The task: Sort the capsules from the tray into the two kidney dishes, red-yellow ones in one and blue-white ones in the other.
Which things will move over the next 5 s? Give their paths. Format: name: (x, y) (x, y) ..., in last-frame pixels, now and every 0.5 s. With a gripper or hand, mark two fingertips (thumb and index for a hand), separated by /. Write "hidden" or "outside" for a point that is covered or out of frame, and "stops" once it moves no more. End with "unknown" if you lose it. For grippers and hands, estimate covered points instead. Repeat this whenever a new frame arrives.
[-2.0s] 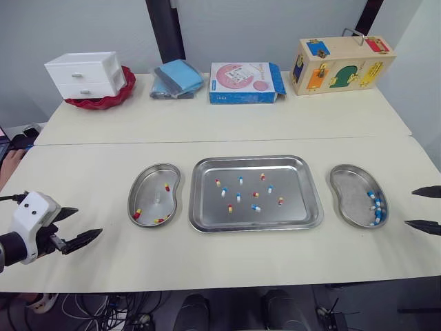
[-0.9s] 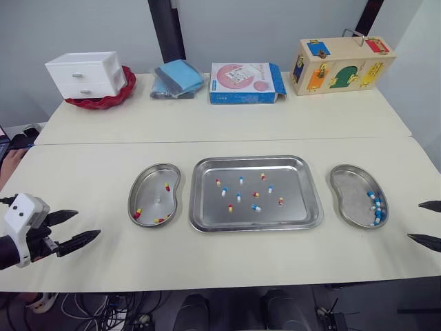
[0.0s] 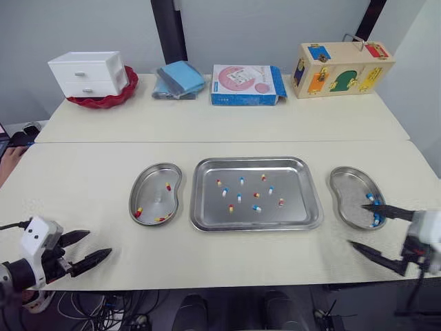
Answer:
red-yellow capsule: (219, 183) (223, 182) (220, 182) (222, 182) (221, 182) (222, 182) (223, 182) hidden hidden hidden (175, 194)
left gripper: (90, 232)/(112, 249) (85, 237)/(109, 257) (168, 184)/(178, 217) (211, 174)/(216, 191) (217, 174)/(223, 188) (219, 175)/(226, 188) (223, 178)/(228, 186) (215, 176)/(218, 180) (189, 164)/(192, 168) (165, 166)/(172, 172) (148, 168)/(166, 180)
right gripper: (360, 206)/(347, 240) (311, 208)/(298, 241) (299, 209)/(287, 243) (292, 205)/(278, 239) (291, 205)/(275, 237) (290, 206)/(274, 237) (290, 207)/(274, 237) (288, 206)/(272, 238) (283, 206)/(271, 243) (270, 207)/(262, 247) (262, 207)/(256, 247)

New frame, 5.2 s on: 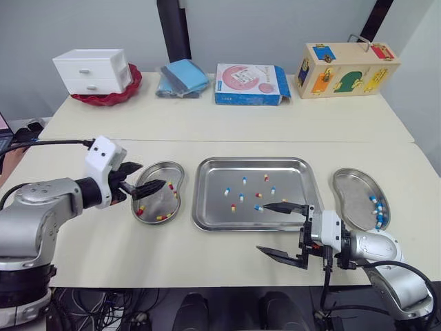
left gripper: (143, 165)/(166, 181) (71, 206)/(101, 219) (73, 221)/(103, 235) (76, 236)/(105, 250) (79, 250)/(106, 265) (86, 247)/(113, 264) (94, 243)/(121, 262) (98, 242)/(124, 261) (129, 230)/(149, 257) (189, 200)/(202, 231) (223, 195)/(233, 218)
right gripper: (263, 206)/(256, 246) (329, 210)/(316, 242) (333, 214)/(321, 248) (337, 218)/(326, 253) (341, 223)/(331, 259) (328, 221)/(318, 257) (315, 219)/(306, 254) (314, 221)/(305, 256) (313, 220)/(304, 256) (308, 218)/(298, 253) (300, 215)/(289, 250)

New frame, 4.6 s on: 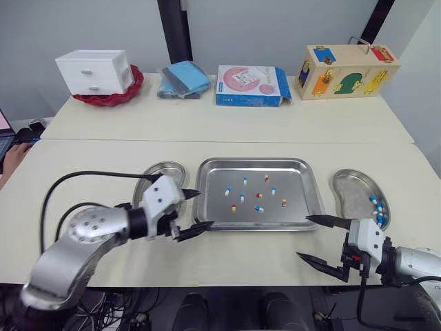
red-yellow capsule: (234, 208) (233, 208) (234, 208) (234, 208) hidden (225, 192) (167, 185) (169, 206) (172, 208) stops
left gripper: (201, 192)/(214, 222) (228, 196)/(238, 217) (234, 198)/(240, 212) (236, 200)/(242, 215) (239, 205)/(242, 211) (226, 193)/(228, 197) (166, 183)/(168, 187) (154, 181)/(164, 190) (140, 177)/(163, 197) (97, 220)/(122, 237) (88, 239)/(114, 257)
right gripper: (305, 217)/(296, 252) (298, 214)/(287, 249) (296, 214)/(283, 248) (296, 216)/(283, 249) (296, 216)/(283, 250) (295, 217)/(283, 252) (280, 211)/(272, 250) (268, 211)/(261, 252) (272, 211)/(265, 250) (370, 220)/(353, 249) (409, 230)/(389, 252)

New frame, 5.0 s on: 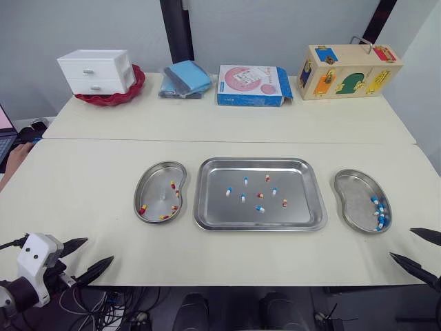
blue-white capsule: (229, 192) (228, 192) (228, 192) (229, 192) (228, 192) hidden hidden (265, 181) hidden (369, 197) (369, 198)
left gripper: (88, 239)/(114, 257) (168, 218)/(185, 249) (178, 214)/(196, 243) (187, 210)/(206, 239) (192, 210)/(212, 238) (193, 210)/(213, 238) (200, 215)/(216, 248) (207, 218)/(219, 256) (212, 216)/(222, 257) (210, 214)/(221, 254) (147, 225)/(168, 250)
right gripper: (409, 230)/(389, 252) (416, 254)/(397, 280) (338, 222)/(324, 247) (266, 195)/(257, 216) (231, 189)/(221, 199) (230, 187)/(222, 199) (249, 182)/(242, 191) (282, 179)/(276, 185) (357, 185)/(348, 189) (372, 189)/(352, 194) (387, 212)/(364, 234)

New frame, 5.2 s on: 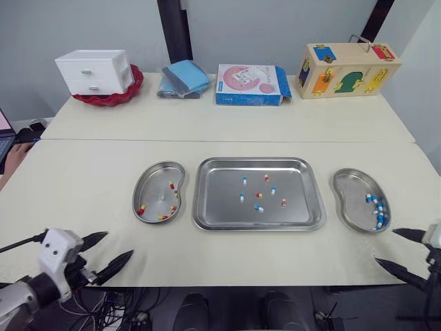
blue-white capsule: (242, 197) (243, 198) (242, 197) (241, 197) (241, 197) (240, 197) hidden (319, 193) (354, 195) (370, 213) (365, 223)
left gripper: (108, 232)/(134, 250) (109, 249)/(132, 272) (181, 217)/(201, 245) (194, 216)/(213, 244) (200, 214)/(219, 243) (203, 215)/(221, 243) (204, 216)/(221, 245) (214, 219)/(224, 257) (218, 219)/(225, 262) stops
right gripper: (392, 230)/(374, 258) (393, 234)/(377, 260) (366, 236)/(352, 267) (296, 209)/(281, 237) (247, 189)/(237, 201) (242, 193)/(236, 202) (250, 195)/(248, 200) (300, 192)/(298, 197) (354, 194)/(351, 198) (378, 196)/(369, 200) (391, 192)/(364, 201)

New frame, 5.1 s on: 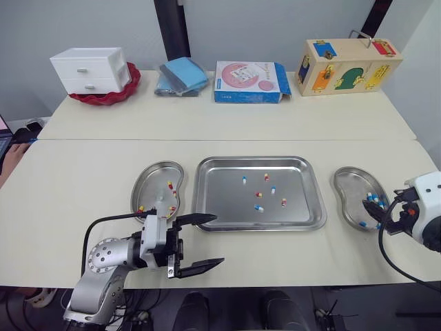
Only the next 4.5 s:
blue-white capsule: (244, 180) (243, 180) (246, 181) (245, 181) (244, 181) (245, 181) hidden hidden (269, 177) (329, 186)
left gripper: (218, 217)/(225, 259) (121, 210)/(145, 230) (79, 248)/(107, 262) (139, 228)/(160, 253) (190, 209)/(211, 236) (192, 210)/(210, 237) (196, 208)/(215, 235) (200, 208)/(219, 236) (204, 214)/(219, 247) (209, 217)/(219, 256)
right gripper: (393, 191)/(362, 201) (387, 209)/(362, 234) (396, 228)/(378, 254) (391, 236)/(374, 263) (370, 234)/(352, 263) (308, 201)/(292, 225) (272, 186)/(263, 203) (247, 175)/(242, 184) (263, 175)/(259, 181) (330, 185)/(326, 189)
human hand: (9, 148)/(16, 144) (3, 144)/(12, 140) outside outside outside outside outside outside (10, 132)/(26, 130) (9, 142)/(21, 138)

